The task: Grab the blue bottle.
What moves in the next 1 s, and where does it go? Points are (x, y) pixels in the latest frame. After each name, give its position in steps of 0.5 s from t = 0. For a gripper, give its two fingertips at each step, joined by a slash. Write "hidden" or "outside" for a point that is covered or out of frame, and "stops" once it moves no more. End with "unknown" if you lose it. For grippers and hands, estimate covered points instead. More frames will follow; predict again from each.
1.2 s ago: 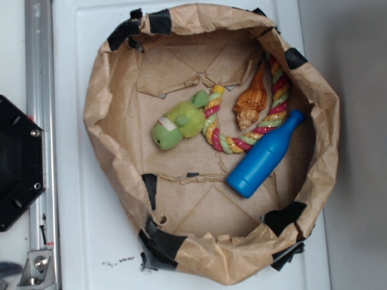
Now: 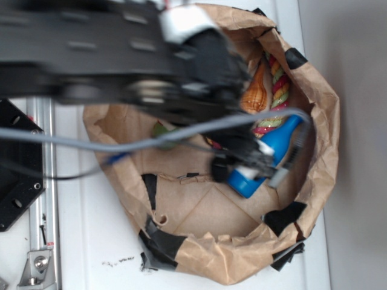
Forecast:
blue plastic bottle: (264, 156) (264, 158) (238, 176)
robot's right gripper: (196, 117)/(242, 160) (251, 163)/(292, 198) (239, 168)/(264, 207)

